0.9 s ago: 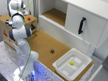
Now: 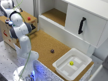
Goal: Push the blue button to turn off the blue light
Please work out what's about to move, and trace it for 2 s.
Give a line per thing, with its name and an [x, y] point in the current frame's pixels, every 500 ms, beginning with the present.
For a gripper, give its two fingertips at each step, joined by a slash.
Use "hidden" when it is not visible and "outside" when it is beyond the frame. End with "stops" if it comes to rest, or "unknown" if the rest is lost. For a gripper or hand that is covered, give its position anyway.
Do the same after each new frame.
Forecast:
gripper: [11, 16]/[8, 17] [11, 18]/[10, 18] [11, 19]/[11, 19] [10, 15]/[10, 15] [14, 13]/[8, 14]

